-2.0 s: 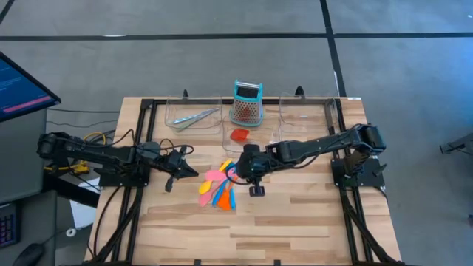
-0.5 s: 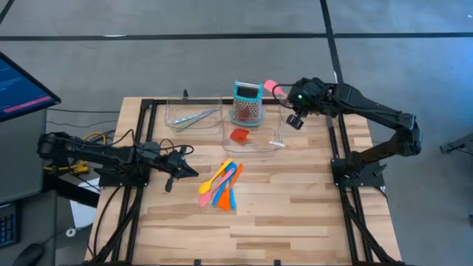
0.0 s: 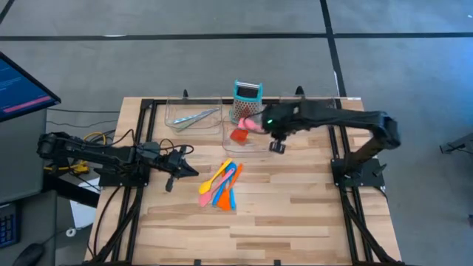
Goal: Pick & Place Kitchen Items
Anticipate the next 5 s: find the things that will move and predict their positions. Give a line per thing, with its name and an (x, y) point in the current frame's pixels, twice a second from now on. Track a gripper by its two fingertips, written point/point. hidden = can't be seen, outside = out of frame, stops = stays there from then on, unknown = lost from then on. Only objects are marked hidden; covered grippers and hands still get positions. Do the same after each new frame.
pink spatula: (260, 129) (253, 135) (251, 138) stops
robot's left gripper: (199, 174)/(199, 175) (199, 174)/(199, 174) (199, 174)/(199, 174) (199, 174)/(199, 174) (199, 174)/(199, 174) (199, 174)/(199, 174) (200, 172)/(200, 173) (202, 167)/(202, 167) (204, 173)/(204, 173) (208, 167)/(208, 167) (214, 169)/(214, 169)
robot's right gripper: (272, 132)/(273, 130) (263, 138)/(263, 137) (260, 140)/(261, 135) (259, 138)/(260, 129) (256, 145)/(256, 144) (239, 170)/(239, 170) (232, 171)/(232, 171) (235, 170)/(235, 170) (240, 165)/(240, 165) (263, 161)/(263, 161) (271, 165)/(271, 165)

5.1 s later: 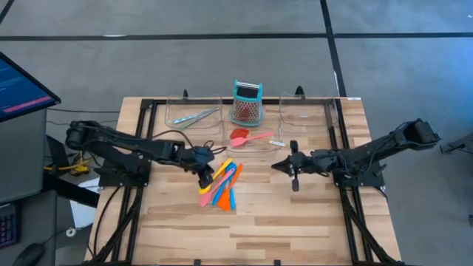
robot's left gripper: (214, 172)/(214, 172) (214, 173)/(214, 173) (216, 173)/(216, 173) (216, 173)/(217, 173) (210, 170)/(211, 173) (213, 162)/(216, 166) (228, 157)/(229, 158) (223, 163)/(223, 163) (219, 168)/(220, 169) (215, 168)/(219, 173) (215, 171)/(219, 176)

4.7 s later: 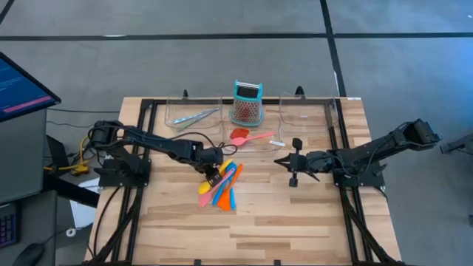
yellow spoon: (214, 178) (214, 178) (213, 177) (212, 176) (211, 172) (219, 158) (236, 150) (254, 146) (267, 148) (271, 149) (272, 149)
robot's left gripper: (212, 169)/(216, 174) (215, 172)/(219, 177) (215, 172)/(219, 178) (217, 173)/(218, 174) (216, 171)/(216, 171) (219, 155)/(219, 156) (238, 143)/(238, 143) (259, 145)/(259, 146) (266, 145)/(267, 145) (274, 146)/(274, 146) (273, 147)/(273, 147)
robot's right gripper: (274, 161)/(274, 161) (274, 161)/(274, 161) (274, 161)/(274, 161) (274, 161)/(274, 161) (274, 161)/(274, 161) (272, 159)/(272, 159) (271, 152)/(272, 148) (269, 151)/(271, 139) (269, 149)/(271, 138) (269, 149)/(271, 140) (270, 145)/(270, 143)

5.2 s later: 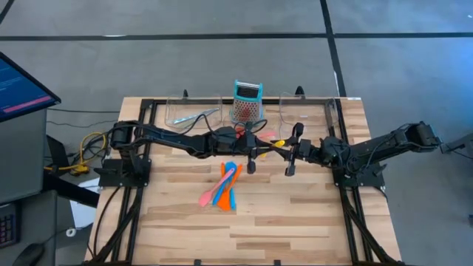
yellow spoon: (272, 149) (272, 147) (288, 132) (297, 116) (305, 104) (305, 109) (305, 116) stops
robot's left gripper: (273, 146)/(273, 147) (270, 139)/(271, 145) (253, 141)/(253, 146) (235, 143)/(235, 146) (232, 144)/(232, 145) (232, 144)/(232, 145) (232, 144)/(232, 145) (232, 144)/(232, 144) (232, 143)/(233, 144) (233, 142)/(233, 143) (230, 151)/(230, 151)
robot's right gripper: (270, 145)/(271, 142) (271, 143)/(272, 141) (281, 124)/(283, 122) (290, 101)/(291, 99) (292, 99)/(293, 97) (294, 106)/(295, 105) (295, 108)/(298, 101) (291, 99)/(292, 97) (276, 132)/(276, 131) (279, 153)/(279, 153) (280, 160)/(280, 160)

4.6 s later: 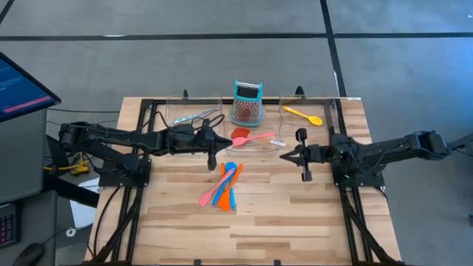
pink spatula: (215, 189) (215, 189) (215, 189) (215, 189) (215, 189) (215, 189) (215, 189) (215, 189) (215, 189) (213, 187) (214, 179)
robot's left gripper: (233, 142)/(233, 143) (227, 154)/(227, 154) (224, 173)/(224, 173) (221, 181)/(221, 181) (211, 185)/(212, 186) (212, 182)/(215, 188) (213, 182)/(217, 187) (213, 185)/(217, 190) (214, 186)/(217, 189) (216, 188)/(216, 188) (217, 178)/(217, 178)

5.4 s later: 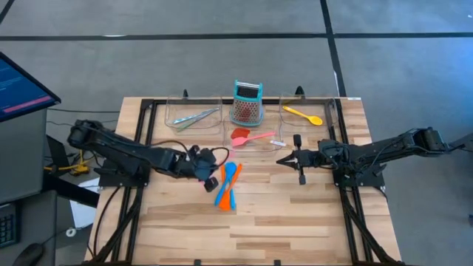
pink spatula: (217, 167) (232, 147) (245, 146) (253, 147) (260, 149) (261, 149) (261, 146) (259, 138) (257, 136) stops
robot's left gripper: (218, 166)/(218, 166) (235, 144)/(235, 144) (252, 146)/(252, 146) (261, 149)/(261, 149) (261, 149)/(261, 149) (261, 149)/(261, 150) (253, 140)/(254, 144) (227, 140)/(228, 142) (220, 146)/(220, 147) stops
robot's right gripper: (276, 162)/(276, 162) (278, 155)/(278, 155) (276, 154)/(276, 145) (263, 152)/(264, 141) (260, 147)/(260, 145) (259, 148)/(259, 147) (260, 147)/(260, 146) (254, 136)/(254, 135) (246, 129)/(246, 128) (236, 128)/(236, 128) (237, 136)/(237, 136)

